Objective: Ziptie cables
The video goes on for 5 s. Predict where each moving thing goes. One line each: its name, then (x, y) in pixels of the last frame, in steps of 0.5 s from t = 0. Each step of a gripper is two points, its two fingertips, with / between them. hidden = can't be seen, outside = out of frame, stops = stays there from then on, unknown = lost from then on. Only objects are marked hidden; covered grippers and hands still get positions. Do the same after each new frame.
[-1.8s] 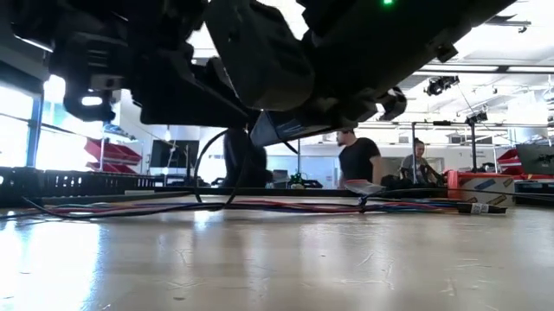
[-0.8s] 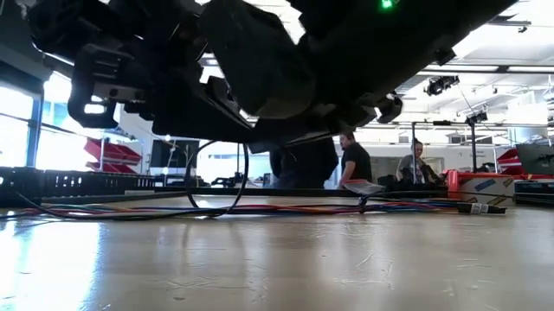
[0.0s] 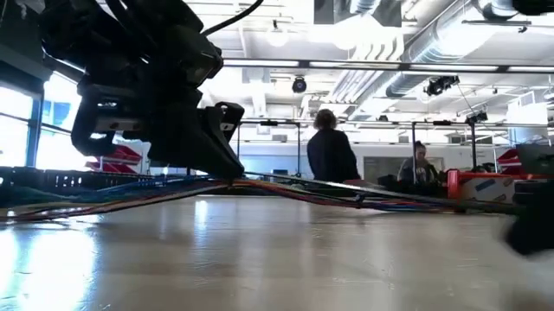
multicoloured cable bundle: (247, 190) (227, 199) (225, 197) (224, 197) (222, 196) (218, 209) stops
black zip tie: (359, 190) (307, 187) (307, 186) (298, 188) (287, 189) (281, 205) (299, 199) (295, 166) (291, 133) (295, 116) (301, 104)
black zip tie: (450, 200) (441, 208) (441, 212) (441, 209) (441, 208) (435, 212) (435, 208) (435, 205) stops
black slotted cable duct: (69, 184) (69, 184) (69, 184) (69, 184) (69, 184) (69, 184) (69, 184) (69, 184) (69, 184) (89, 170) (113, 153)
robot's left gripper: (238, 175)/(238, 175) (226, 189)/(226, 189) (225, 186)/(225, 187) (219, 187)/(219, 187) (219, 188)/(219, 188) (210, 201)/(210, 201) (218, 193)/(202, 197) (195, 141)/(194, 143) (131, 162)/(139, 165) (112, 180)/(122, 182) (116, 171)/(116, 171)
robot's right gripper: (526, 249)/(526, 249) outside (286, 112)/(305, 126) (227, 188)/(247, 183) (243, 190)/(244, 190) (340, 226)/(340, 226) (377, 186)/(386, 184) (417, 150)/(415, 130) (387, 215)/(393, 188) (378, 199)/(379, 171) (397, 180)/(400, 155)

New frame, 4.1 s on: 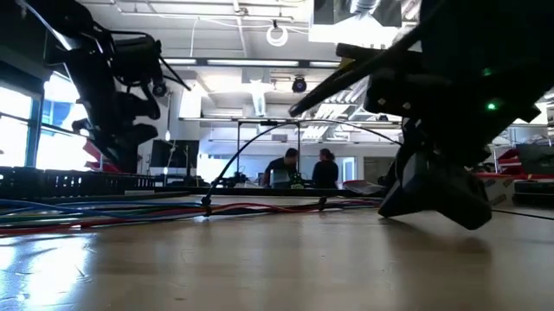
multicoloured cable bundle: (216, 210) (216, 210) (216, 210) (216, 210) (216, 210) (216, 210) (216, 210) (216, 210) (216, 210) (216, 194) (216, 179)
black zip tie: (290, 126) (296, 114) (302, 101) (306, 91) (298, 90) (292, 90) (287, 92) (287, 92) (287, 92) (238, 95) (189, 98)
black zip tie: (435, 202) (435, 202) (435, 202) (435, 201) (435, 201) (435, 201) (435, 201) (435, 201) (435, 201) (433, 152) (430, 104)
black slotted cable duct: (69, 184) (93, 167) (117, 149) (147, 142) (196, 173) (222, 186) (232, 187) (232, 187) (232, 187) (239, 188) (247, 189)
robot's left gripper: (125, 167)/(133, 170) (113, 180)/(121, 183) (125, 160)/(125, 160) (215, 118)/(215, 118) (275, 169)/(275, 169) (300, 171)/(302, 168) (293, 62)/(294, 51) (192, 102)/(186, 89) (179, 112)/(176, 103) (175, 151)/(173, 144) (164, 222)/(159, 220)
robot's right gripper: (380, 212)/(386, 185) (380, 196)/(382, 168) (403, 165)/(407, 143) (406, 87)/(415, 78) (398, 88)/(409, 82) (417, 124)/(419, 112) (430, 192)/(420, 171) (409, 178)/(400, 173) (417, 216)/(410, 212) (421, 206)/(421, 206) (416, 106)/(416, 106)

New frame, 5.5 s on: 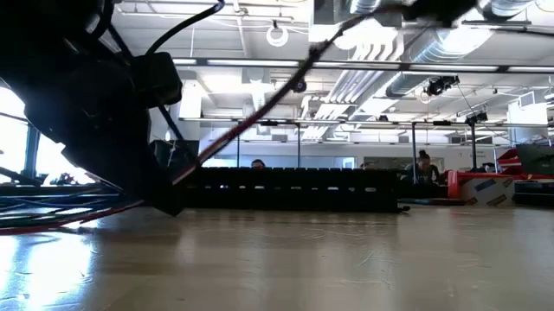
multicoloured cable bundle: (212, 150) (226, 149) (233, 154) (230, 168) (227, 181) (229, 189) (232, 196) (232, 196) (238, 195) (247, 187) (264, 205)
black zip tie: (156, 104) (161, 121) (171, 136) (187, 146) (203, 155) (209, 163) (212, 170) (212, 170) (208, 159) (246, 117) (225, 130)
black zip tie: (424, 24) (424, 106) (414, 165) (389, 187) (363, 210) (353, 219) (345, 225) (345, 225) (320, 155) (357, 130) (405, 151)
black slotted cable duct: (251, 189) (251, 189) (251, 189) (251, 189) (251, 189) (251, 189) (251, 189) (251, 189) (251, 184) (277, 179) (255, 194)
robot's left gripper: (180, 212)/(181, 210) (168, 198)/(168, 198) (120, 196)/(120, 196) (127, 194)/(127, 194) (144, 177)/(144, 177) (144, 187)/(144, 191) (145, 182)/(146, 189) (145, 182)/(147, 189) (144, 182)/(146, 189) (134, 191)/(133, 197) (99, 165)/(94, 170)
robot's right gripper: (405, 17)/(405, 18) outside (442, 153)/(442, 153) (430, 202)/(430, 202) (416, 195)/(417, 195) (418, 199)/(419, 198) (392, 142)/(387, 142) (338, 176)/(335, 155) (333, 185)/(333, 183) (361, 188)/(361, 188) (391, 212)/(391, 211)

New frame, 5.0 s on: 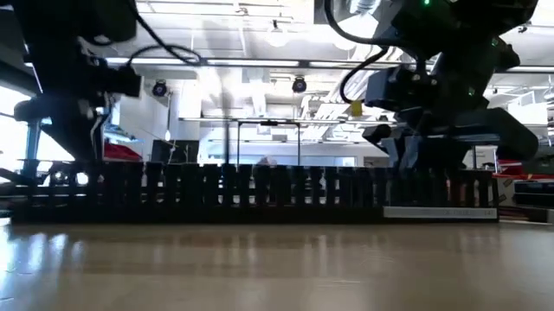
black zip tie: (225, 130) (220, 123) (218, 111) (218, 104) stops
black zip tie: (405, 151) (419, 126) (442, 102) (454, 91) stops
black slotted cable duct: (255, 194) (243, 194) stops
robot's left gripper: (99, 165)/(94, 170) (131, 133)/(130, 134) (111, 131)/(119, 133) (101, 179)/(121, 186) (123, 198)/(142, 201) (194, 184)/(201, 177) (205, 154)/(210, 147) (201, 151)/(205, 144) (197, 147)/(203, 143) (198, 145)/(205, 140) (207, 118)/(211, 112)
robot's right gripper: (391, 212)/(391, 211) (377, 203)/(376, 203) (346, 106)/(338, 111) (342, 93)/(333, 100) (324, 114)/(316, 118) (299, 73)/(296, 82) (263, 146)/(268, 151) (221, 205)/(233, 201) (226, 217)/(236, 212) (230, 230)/(238, 225) (225, 236)/(231, 230)

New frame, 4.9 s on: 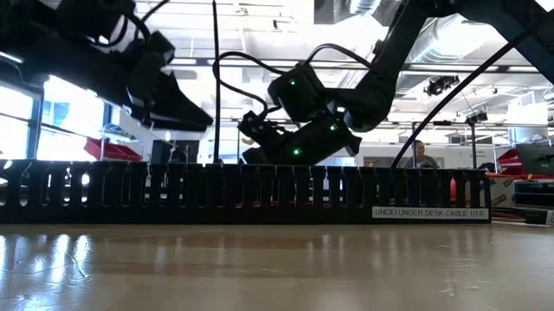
black zip tie: (218, 104) (218, 104) (218, 104) (214, 104) (210, 104) (210, 104) (210, 104) (210, 104) (211, 104) (203, 104) (199, 104)
long black duct cover: hidden hidden (275, 98) (267, 125) (260, 152) (252, 152) (244, 151) (235, 151) (241, 155) (244, 157) (245, 158)
robot's left gripper: (206, 128)/(212, 122) (180, 100)/(181, 99) (157, 38)/(157, 38) outside (133, 25)/(133, 25) (107, 69)/(107, 69) (109, 110)/(109, 110) (99, 132)/(99, 132) (95, 164)/(95, 164) (107, 171)/(107, 171) (160, 123)/(158, 120)
robot's right gripper: (225, 239)/(231, 233) (235, 195)/(242, 191) (239, 95)/(245, 100) (228, 72)/(229, 94) (227, 150)/(234, 158) (218, 141)/(221, 150) (223, 151)/(226, 158) (223, 150)/(226, 158) (228, 155)/(229, 162) (228, 170)/(232, 176) (223, 166)/(228, 172)

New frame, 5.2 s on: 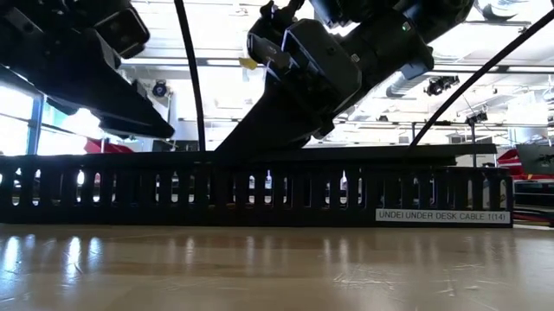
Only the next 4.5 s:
black zip tie: (198, 104) (197, 104) (198, 104) (198, 104) (179, 142) (154, 190) (130, 238) (157, 241) stops
black zip tie: (462, 90) (462, 89) (460, 88) (458, 87) (456, 102) (453, 121) (450, 139) (467, 142) (467, 148) (467, 151)
robot's left gripper: (171, 132)/(159, 120) (196, 155)/(173, 137) (195, 156)/(170, 137) (194, 157)/(169, 139) (197, 153)/(174, 137) (202, 142)/(183, 125) (205, 140)/(186, 124) (203, 188)/(200, 186) (197, 194)/(197, 194) (197, 194)/(197, 194)
robot's right gripper: (221, 164)/(226, 171) (219, 162)/(224, 169) (198, 127)/(206, 148) (197, 157)/(208, 164) (203, 176)/(213, 178) (204, 178)/(214, 179) (207, 180)/(215, 181) (208, 181)/(216, 182) (212, 173)/(215, 176) (240, 114)/(242, 131)

